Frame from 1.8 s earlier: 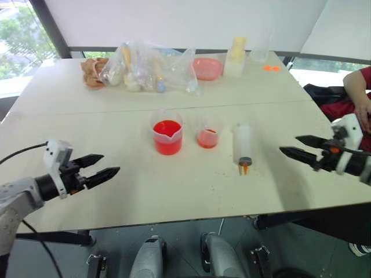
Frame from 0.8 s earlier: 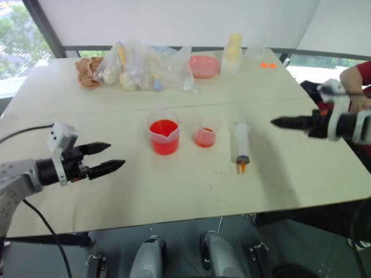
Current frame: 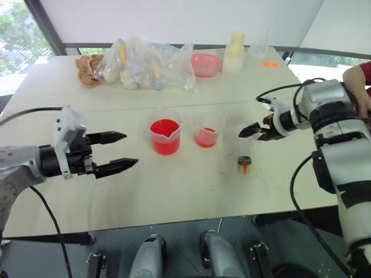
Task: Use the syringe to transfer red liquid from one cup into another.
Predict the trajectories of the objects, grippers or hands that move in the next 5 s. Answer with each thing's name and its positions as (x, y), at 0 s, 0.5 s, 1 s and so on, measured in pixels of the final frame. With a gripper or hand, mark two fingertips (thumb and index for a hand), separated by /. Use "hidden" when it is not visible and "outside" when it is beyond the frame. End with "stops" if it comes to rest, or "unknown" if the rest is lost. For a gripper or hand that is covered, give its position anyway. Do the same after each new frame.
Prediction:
clear syringe with orange tip: (244, 145) (246, 145) (242, 58) (216, 60) (191, 62) (175, 60) (166, 75) (157, 90) (154, 95) (155, 94) (153, 90)
left gripper: (127, 136)/(139, 160) (151, 144)/(160, 171) (119, 126)/(132, 145) (111, 112)/(125, 130) (102, 99)/(119, 116) (101, 84)/(119, 102) (115, 61)/(132, 85) (128, 38)/(145, 68) (142, 39)/(152, 61) (155, 54)/(154, 61) (149, 46)/(149, 55)
right gripper: (238, 136)/(257, 139) (234, 138)/(246, 136) (232, 49)/(239, 46) (206, 53)/(217, 48) (179, 58)/(196, 50) (163, 58)/(183, 49) (155, 72)/(173, 63) (146, 85)/(164, 77) (144, 92)/(162, 84) (147, 93)/(164, 86) (145, 94)/(162, 88)
human hand on the left: (370, 105)/(368, 121) (370, 108)/(370, 129) outside outside outside (367, 106)/(362, 121) (365, 108)/(359, 119) (363, 109)/(356, 118) (364, 111)/(357, 118) stops

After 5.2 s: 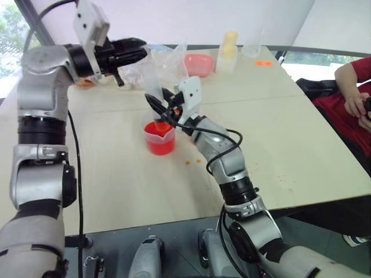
clear syringe with orange tip: (152, 89) (143, 85) (186, 51) (196, 64) (206, 78) (209, 84) (208, 88) (212, 84) (218, 74) (230, 77) (238, 120)
left gripper: (146, 42)/(147, 53) (106, 65)/(123, 87) (121, 72)/(140, 89) (149, 48)/(169, 68) (178, 23)/(198, 48) (195, 29)/(208, 48) (208, 44)/(211, 52) (210, 51)/(214, 63) (207, 54)/(215, 73) (178, 65)/(191, 84) (166, 118)/(177, 139)
right gripper: (144, 94)/(161, 88) (134, 90)/(151, 82) (174, 43)/(197, 37) (185, 60)/(205, 55) (196, 77)/(214, 73) (199, 84)/(216, 80) (198, 87)/(215, 82) (202, 82)/(221, 77) (209, 71)/(228, 67) (220, 71)/(239, 69) (229, 111)/(241, 109)
human hand on the left: (365, 112)/(358, 117) (365, 110)/(359, 115) (369, 109)/(363, 118) (369, 109)/(365, 118) (370, 108)/(367, 119) (370, 109)/(368, 120) (370, 110)/(367, 120) (370, 110)/(366, 119) (370, 110)/(365, 118) (366, 110)/(360, 116) (366, 111)/(360, 117)
human hand on the right: (363, 116)/(359, 122) (363, 116)/(359, 121) (366, 119)/(362, 124) (368, 119)/(364, 125) (369, 120)/(365, 126) (370, 121)/(366, 126) (370, 121)/(366, 126) (369, 120)/(365, 126) (368, 119)/(364, 124) (365, 118)/(361, 123) (365, 118)/(362, 123)

